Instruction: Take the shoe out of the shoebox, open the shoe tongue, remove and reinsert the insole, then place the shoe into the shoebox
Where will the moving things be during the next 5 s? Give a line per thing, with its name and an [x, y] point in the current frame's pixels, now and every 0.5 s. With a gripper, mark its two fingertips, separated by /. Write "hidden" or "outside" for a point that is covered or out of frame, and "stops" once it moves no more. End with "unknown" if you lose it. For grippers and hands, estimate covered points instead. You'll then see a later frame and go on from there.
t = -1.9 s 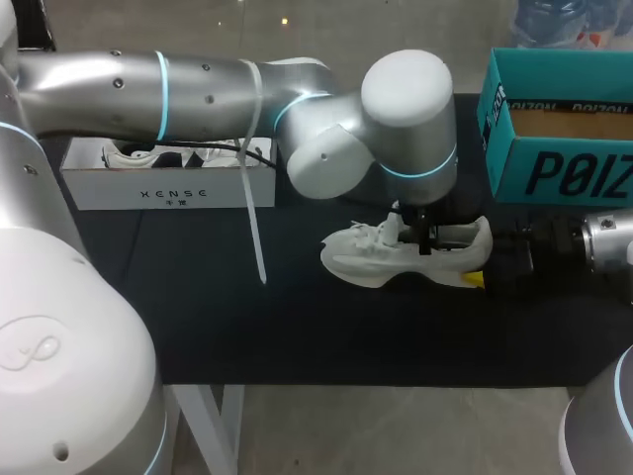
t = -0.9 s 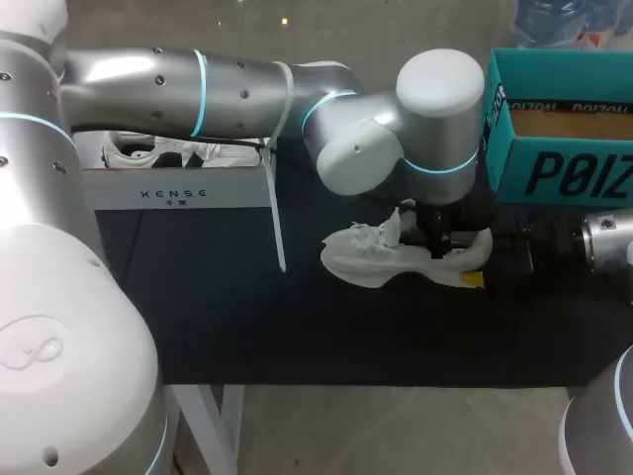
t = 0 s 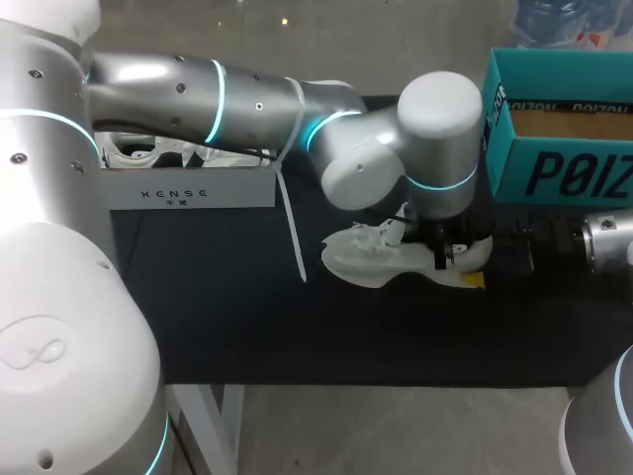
robot's left gripper: [439, 260]/[439, 264] [437, 263]/[437, 263] [436, 260]/[436, 260] [434, 249]/[434, 250] [436, 241]/[436, 241] [435, 229]/[435, 229] [432, 245]/[432, 245] [438, 254]/[438, 254] [432, 248]/[432, 263] [436, 246]/[435, 262] [435, 252]/[435, 267]

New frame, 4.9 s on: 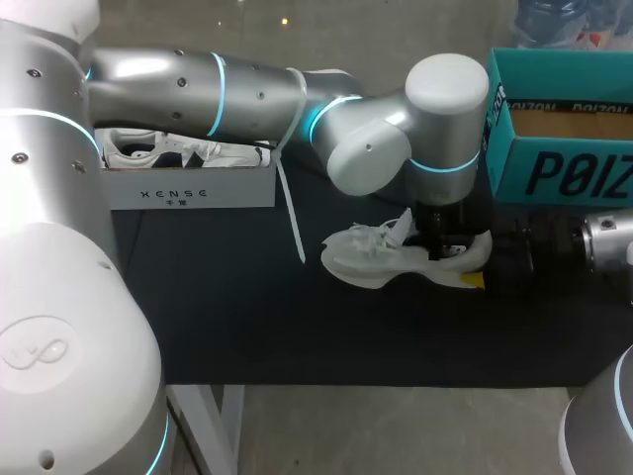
blue insole: [411, 253] [411, 253] [411, 252] [411, 251] [412, 248] [413, 244] [415, 242] [422, 240] [426, 240] stops
robot's left gripper: [434, 252]/[434, 267] [437, 261]/[437, 263] [437, 261]/[437, 262] [439, 256]/[439, 256] [437, 244]/[437, 244] [434, 231]/[434, 232] [431, 226]/[431, 226] [443, 231]/[443, 231] [452, 234]/[452, 235] [449, 228]/[451, 241] [451, 226]/[453, 238]

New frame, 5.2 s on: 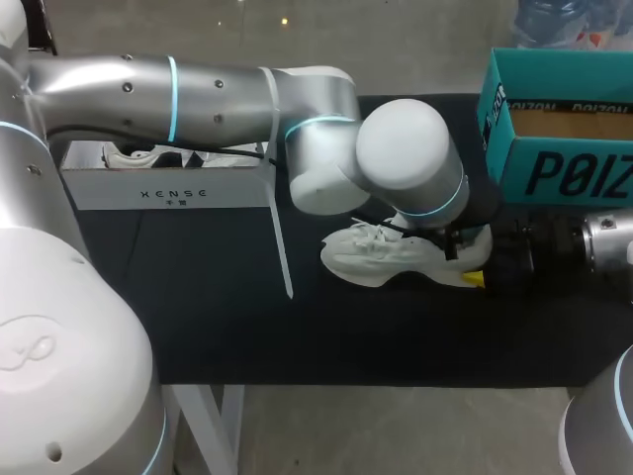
blue insole: [430, 238] [431, 237] [454, 233] [469, 201] [465, 166] [430, 133] [406, 121] [409, 125] stops
robot's left gripper: [454, 225]/[456, 237] [458, 229]/[459, 232] [476, 224]/[476, 226] [521, 199]/[522, 201] [482, 133]/[483, 135] [444, 93]/[444, 94] [404, 83]/[404, 84] [414, 87]/[413, 88] stops
robot's right gripper: [463, 277]/[461, 244] [463, 277]/[461, 244] [463, 277]/[461, 244] [463, 277]/[461, 244] [463, 277]/[461, 244] [463, 277]/[461, 244] [463, 277]/[461, 244] [463, 277]/[461, 244] [463, 279]/[461, 243] [475, 273]/[473, 235] [508, 270]/[504, 230]

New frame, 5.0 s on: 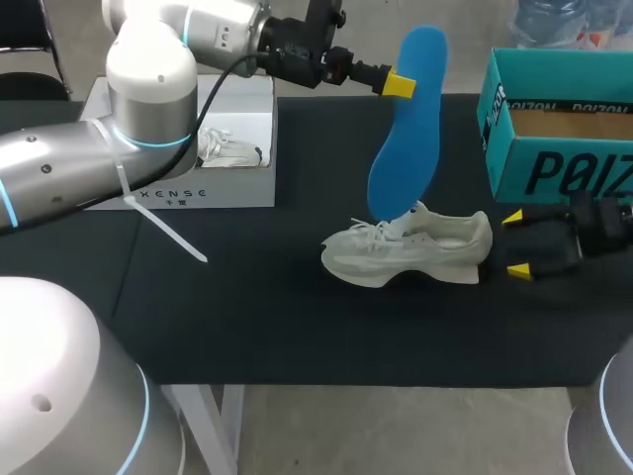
blue insole: [408, 127] [408, 127] [408, 127] [408, 127] [408, 127] [408, 127] [408, 127] [408, 127] [402, 129] [394, 131] [386, 127]
robot's left gripper: [413, 89]/[412, 90] [413, 89]/[412, 90] [412, 89]/[412, 90] [412, 89]/[412, 90] [412, 89]/[412, 90] [413, 89]/[412, 90] [413, 89]/[412, 90] [413, 89]/[412, 90] [413, 89]/[413, 89] [394, 92]/[394, 93] [384, 79]/[383, 80]
robot's right gripper: [508, 270]/[504, 230] [527, 262]/[522, 220] [542, 260]/[537, 215] [552, 256]/[547, 208] [546, 238]/[539, 190] [545, 228]/[539, 182] [538, 223]/[532, 180] [536, 221]/[528, 181] [531, 220]/[523, 179] [526, 220]/[519, 180] [520, 224]/[512, 184]

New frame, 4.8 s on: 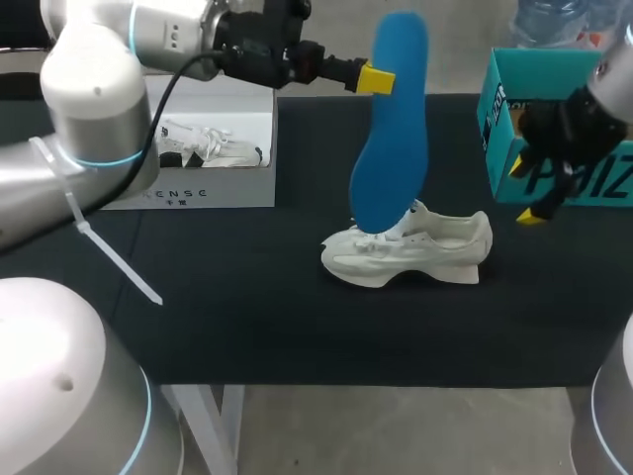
blue insole: [392, 127] [378, 127] stops
robot's left gripper: [391, 82]/[391, 83] [376, 83]/[376, 84] stops
robot's right gripper: [522, 221]/[515, 181] [514, 225]/[506, 185] [494, 222]/[490, 182] [475, 221]/[471, 183] [472, 217]/[468, 180] [472, 217]/[469, 179] [471, 216]/[468, 179] [465, 221]/[464, 183] [460, 232]/[461, 196] [455, 240]/[456, 205] [454, 238]/[453, 219]

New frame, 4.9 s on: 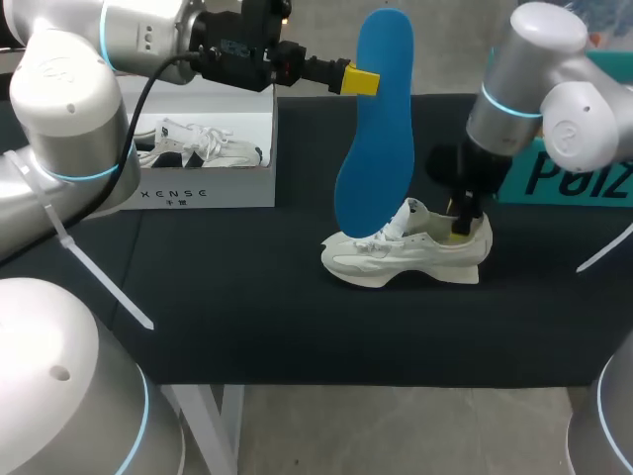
white sneaker: [408, 247] [413, 243] [418, 239] [425, 233] [432, 227] [414, 234] [432, 251] [446, 247] [448, 245] [445, 255] [443, 272]
robot's right gripper: [454, 240]/[453, 216] [454, 230]/[454, 228] [460, 214]/[460, 212] [474, 202]/[473, 200] [473, 202]/[473, 201] [463, 225]/[463, 223] [478, 256]/[480, 254] [489, 261]/[492, 261] [479, 264]/[482, 264] [488, 281]/[491, 281] [476, 298]/[478, 299]

